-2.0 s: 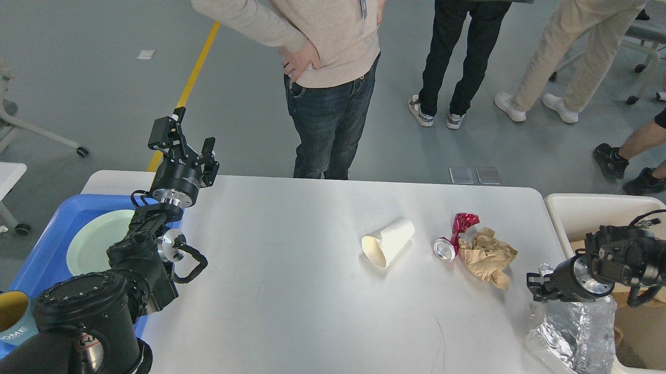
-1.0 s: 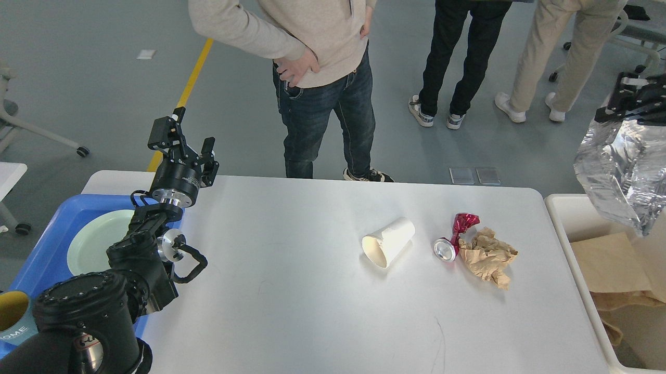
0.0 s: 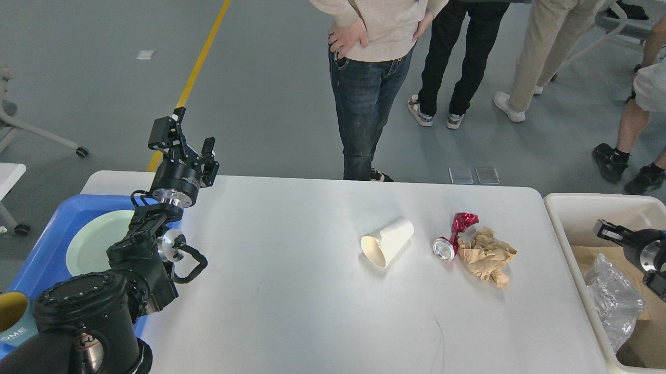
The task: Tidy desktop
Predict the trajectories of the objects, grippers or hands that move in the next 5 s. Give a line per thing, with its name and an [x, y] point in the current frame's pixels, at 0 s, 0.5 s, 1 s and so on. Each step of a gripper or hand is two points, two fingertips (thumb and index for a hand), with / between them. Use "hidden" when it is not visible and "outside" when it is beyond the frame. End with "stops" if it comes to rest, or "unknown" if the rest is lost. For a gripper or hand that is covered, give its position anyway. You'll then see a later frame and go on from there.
silver foil tray: [612, 299] [613, 300] [615, 301] [616, 301] [615, 309] hidden hidden [614, 320] stops
white paper cup: [387, 243] [387, 243] [387, 243] [387, 243] [387, 243] [386, 245] [381, 246] [404, 222] [490, 107] [630, 189] [629, 292]
hand on the left: [366, 44]/[339, 58] [380, 60]/[353, 72] [393, 76]/[366, 87] [404, 88]/[379, 97] [424, 80]/[400, 85] [436, 77]/[411, 82] [437, 80]/[412, 85] stops
hand on the right: [421, 27]/[414, 39] [441, 44]/[434, 56] [460, 61]/[453, 73] [477, 77]/[470, 88] [499, 82]/[491, 91] [510, 85]/[501, 93] [512, 86]/[504, 94] [511, 86]/[503, 95] [519, 85]/[511, 95] [516, 85]/[508, 94] outside
robot's right gripper: [597, 222]/[641, 237] [504, 150]/[544, 158] [419, 194]/[465, 193] [384, 210]/[414, 233] [371, 219]/[398, 241] [382, 229]/[410, 251] [378, 253]/[378, 253] [403, 228]/[403, 228] [483, 119]/[483, 119] [624, 187]/[659, 219] [647, 261]/outside

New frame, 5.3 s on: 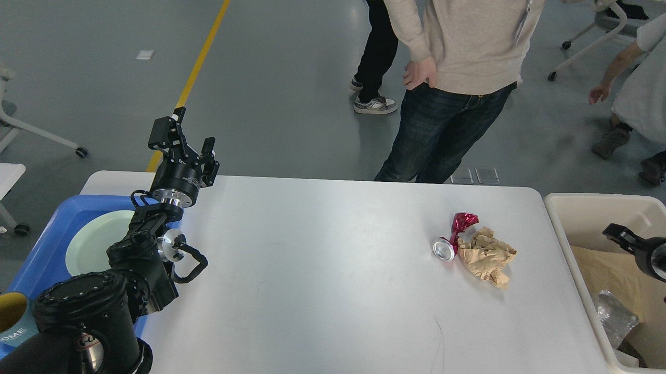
crushed red can: [455, 236] [455, 236] [455, 236] [455, 236] [455, 236] [451, 235] [443, 237] [457, 217] [502, 162] [585, 165] [647, 236]
hand on the left: [433, 84]/[409, 89] [427, 81]/[407, 86] [415, 75]/[400, 79] [387, 74]/[377, 77] [362, 74]/[356, 77] [355, 77]/[348, 82] [363, 95]/[356, 99] [367, 113]/[358, 118] [353, 124]/[345, 129] [340, 126]/[332, 131] [352, 120]/[344, 125]
robot's right gripper: [608, 233]/[648, 259] [508, 178]/[553, 180] [469, 200]/[517, 195] [432, 218]/[469, 223] [426, 225]/[459, 231] [431, 233]/[453, 237] [431, 240]/[444, 242] [431, 234]/[433, 235] [485, 157]/[487, 158] [591, 146]/[597, 149] [635, 247]/outside

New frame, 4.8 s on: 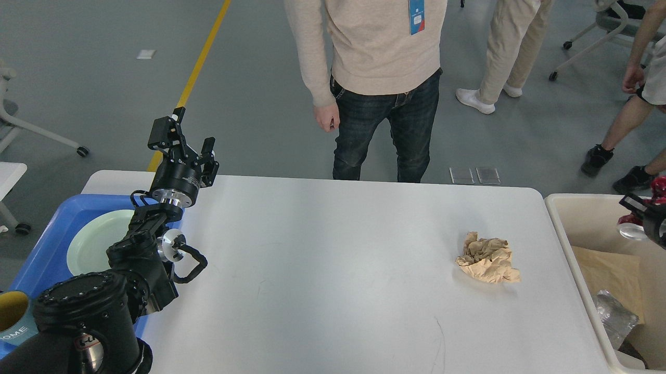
crushed red can: [645, 209] [648, 268] [635, 251] [626, 235] [617, 227] [603, 254] [596, 259] hidden hidden hidden hidden
crumpled brown paper: [488, 259] [488, 259] [488, 259] [488, 259] [488, 259] [488, 259] [488, 259] [488, 259] [488, 259] [488, 259] [498, 245]
hand on the left: [336, 126]/[329, 131] [371, 113]/[363, 119] [379, 102]/[371, 107] [381, 89]/[373, 93] [381, 79]/[374, 83] [377, 86]/[370, 89] [370, 100]/[362, 104] [355, 109]/[348, 114] [350, 115]/[343, 120] [345, 121]/[337, 127] [372, 122]/[364, 128]
hand on the right: outside outside outside outside [607, 181]/[619, 190] [511, 120]/[519, 125] [482, 100]/[487, 103] [466, 107]/[472, 111] [457, 107]/[464, 110] [449, 107]/[455, 110] [479, 124]/[485, 128]
robot's right gripper: [631, 207]/[653, 220] [634, 263]/outside [608, 226]/[653, 246] [609, 218]/[657, 234] [607, 222]/[653, 239] [576, 226]/[620, 242] [514, 195]/[561, 203] [489, 187]/[541, 190] [485, 249]/[528, 256] [471, 251]/[511, 258] [487, 263]/[487, 263]

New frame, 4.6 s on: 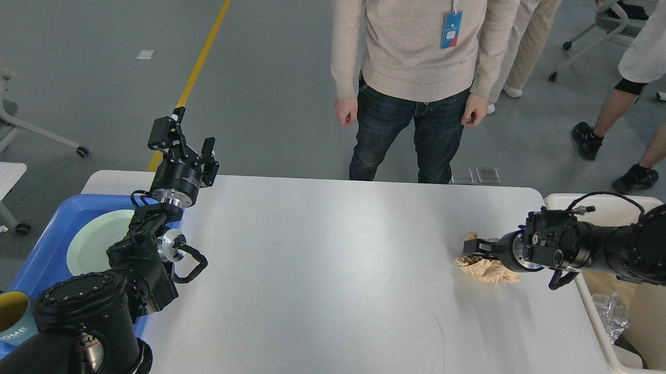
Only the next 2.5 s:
crumpled brown paper: [487, 259] [502, 240] [518, 221] [576, 155] [641, 196] [645, 268]
hand on the left: [354, 118]/[347, 125] [379, 124]/[370, 129] [405, 129]/[394, 134] [414, 131]/[402, 137] [415, 138]/[403, 145] [417, 139]/[405, 145]
hand on the right: [463, 122]/[469, 126] [485, 125]/[491, 129] [508, 128]/[513, 132] outside [515, 132]/[521, 136] [515, 134]/[521, 138]
robot's right gripper: [471, 253]/[507, 260] [491, 260]/[491, 260] [520, 229]/[520, 229] [569, 120]/[569, 120] outside [646, 249]/outside

